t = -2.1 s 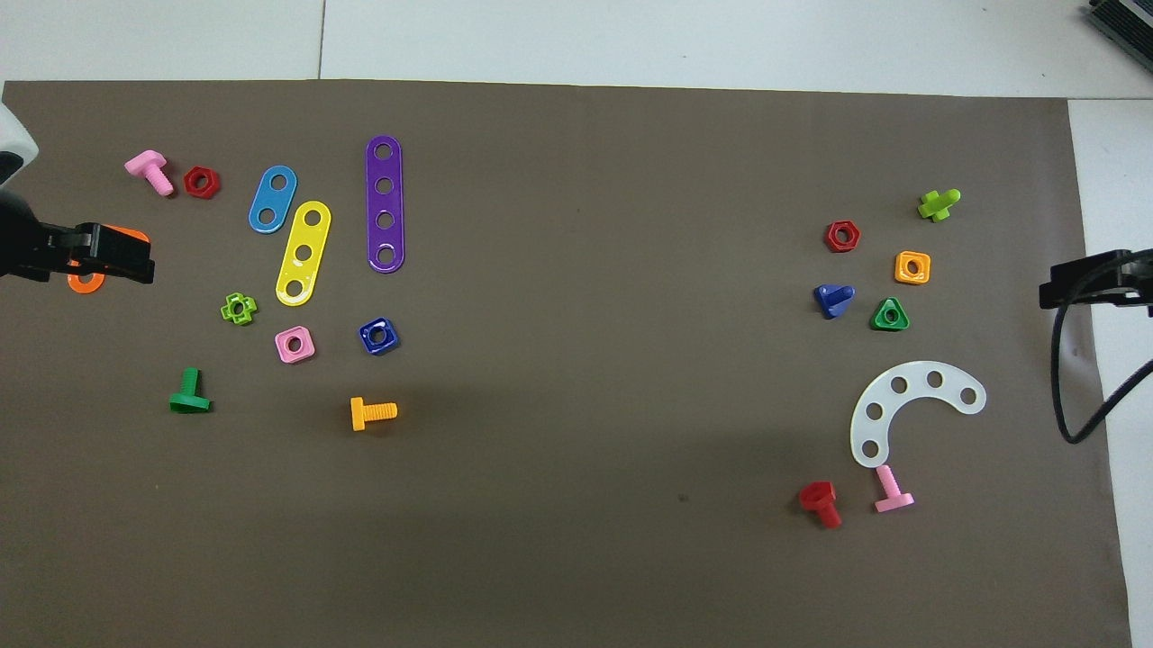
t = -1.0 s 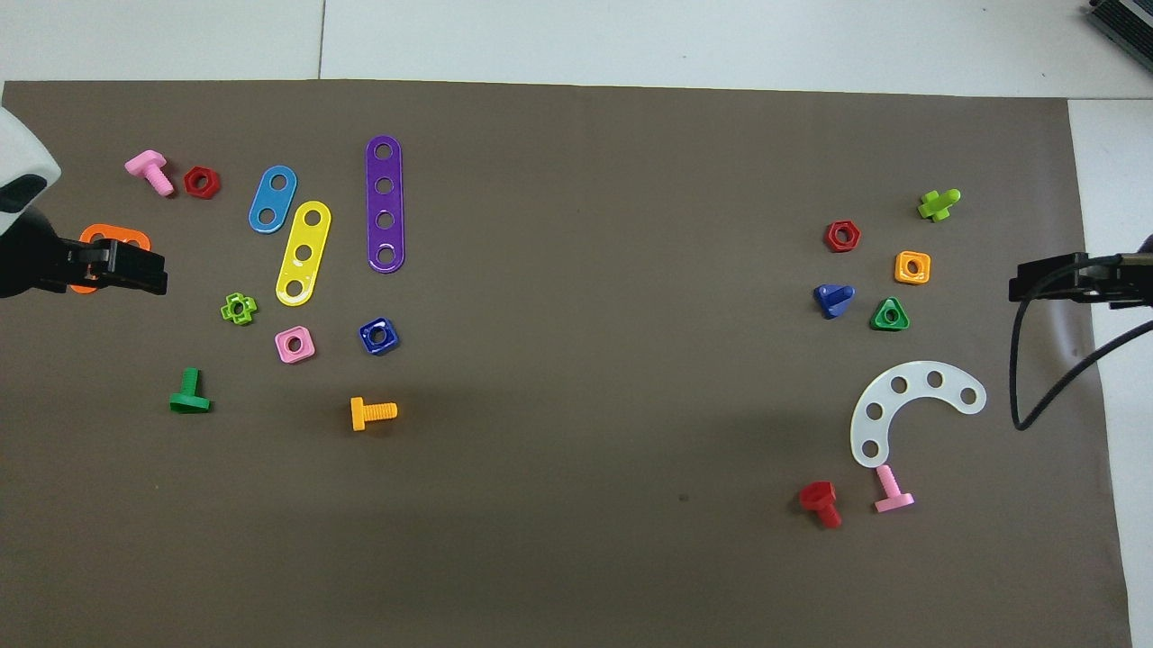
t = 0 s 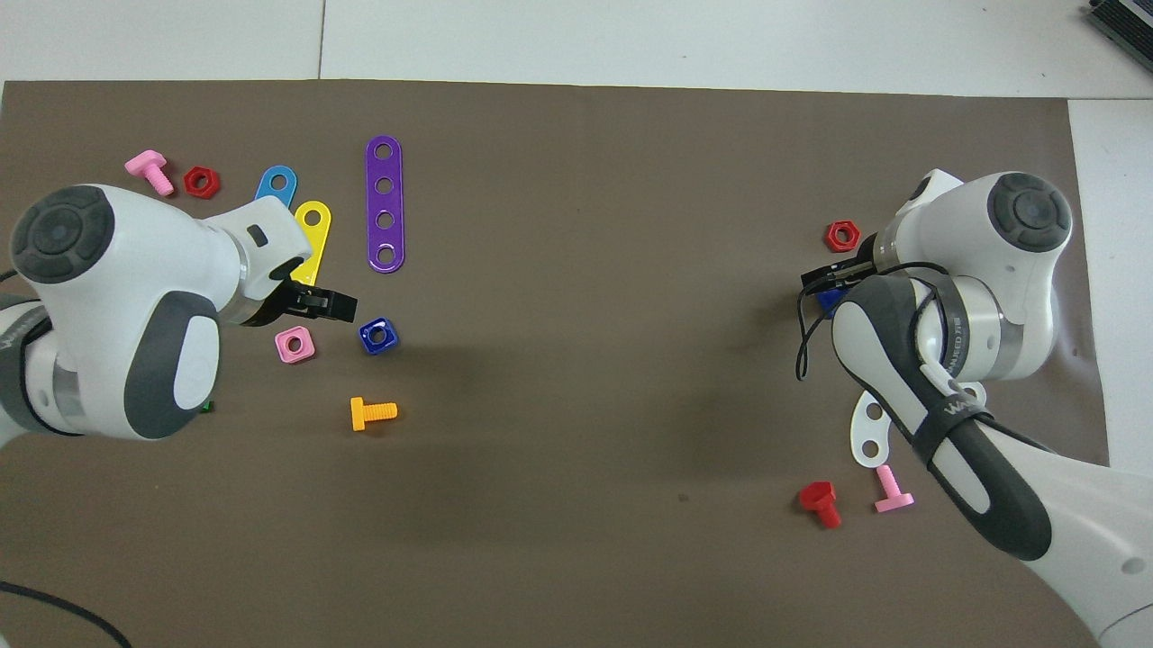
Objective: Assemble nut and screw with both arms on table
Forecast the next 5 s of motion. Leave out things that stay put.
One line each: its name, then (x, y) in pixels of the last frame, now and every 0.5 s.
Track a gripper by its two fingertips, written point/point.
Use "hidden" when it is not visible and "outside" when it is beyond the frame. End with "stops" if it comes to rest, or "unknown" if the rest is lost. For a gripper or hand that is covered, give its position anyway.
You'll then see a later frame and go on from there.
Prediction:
blue square nut: (378, 335) (378, 335) hidden hidden (378, 335) (380, 336) (374, 335) (361, 331) (360, 319) (382, 302) (441, 296)
blue triangular-head screw: (832, 299) (832, 299) (832, 298) (832, 297) (827, 273) (672, 294) hidden hidden hidden (517, 302) (517, 302)
robot's left gripper: (361, 315)/(301, 300) (385, 341)/(339, 316) (399, 356)/(356, 322) (398, 355)/(359, 318) (394, 352)/(361, 321) (389, 348)/(367, 327) (388, 348)/(366, 327) (369, 342)/(342, 328) (371, 328)/(340, 322) (400, 307)/(367, 309) (504, 292)/(470, 300)
robot's right gripper: (867, 278)/(815, 292) (853, 286)/(826, 295) (852, 288)/(828, 296) (846, 288)/(834, 292) (821, 250)/(807, 252) (604, 288)/(590, 289) (539, 318)/(526, 319) (526, 311)/(514, 312) (528, 302)/(513, 304) (581, 265)/(515, 268) (817, 216)/(739, 204)

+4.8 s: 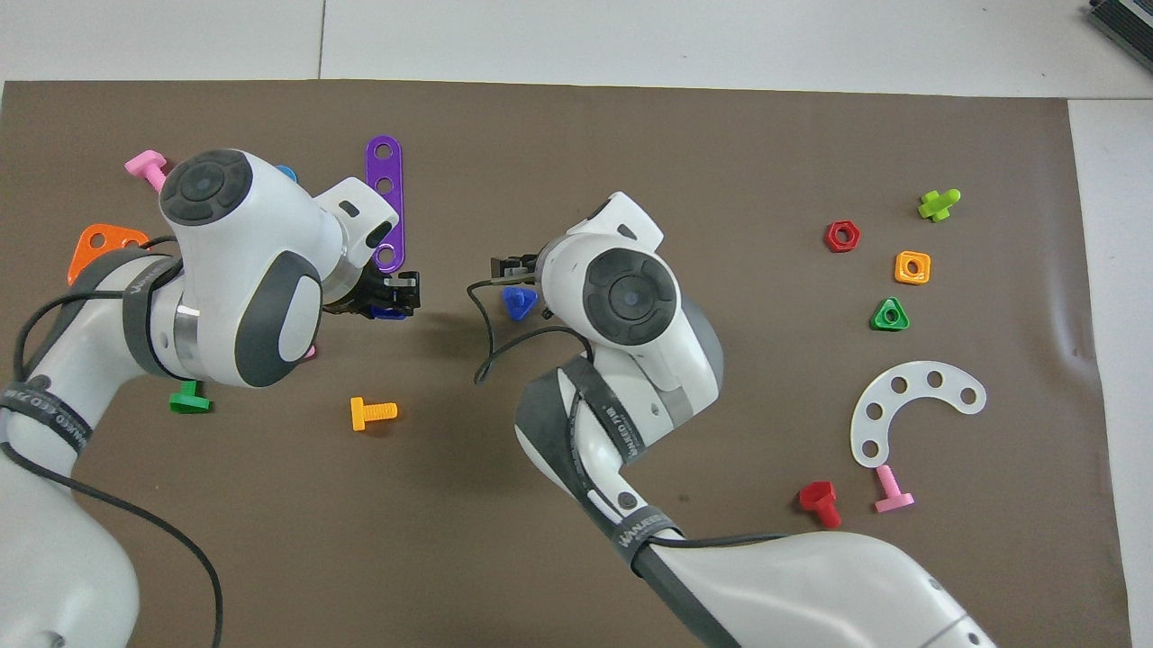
blue square nut: (387, 301) (498, 290) (526, 288) (522, 285) (518, 289) (514, 295) stops
robot's left gripper: (450, 298)/(417, 303) (536, 289)/(503, 298) (540, 290)/(508, 299) (537, 285)/(506, 294) (533, 291)/(501, 300) (532, 295)/(501, 303) (530, 302)/(500, 310) (537, 293)/(486, 308) (514, 266)/(448, 285) (295, 233)/(215, 247) (177, 277)/(86, 283)
robot's right gripper: (687, 229)/(613, 222) (944, 233)/(861, 220) (1099, 295)/(1005, 283) (1111, 317)/(1013, 308) stops

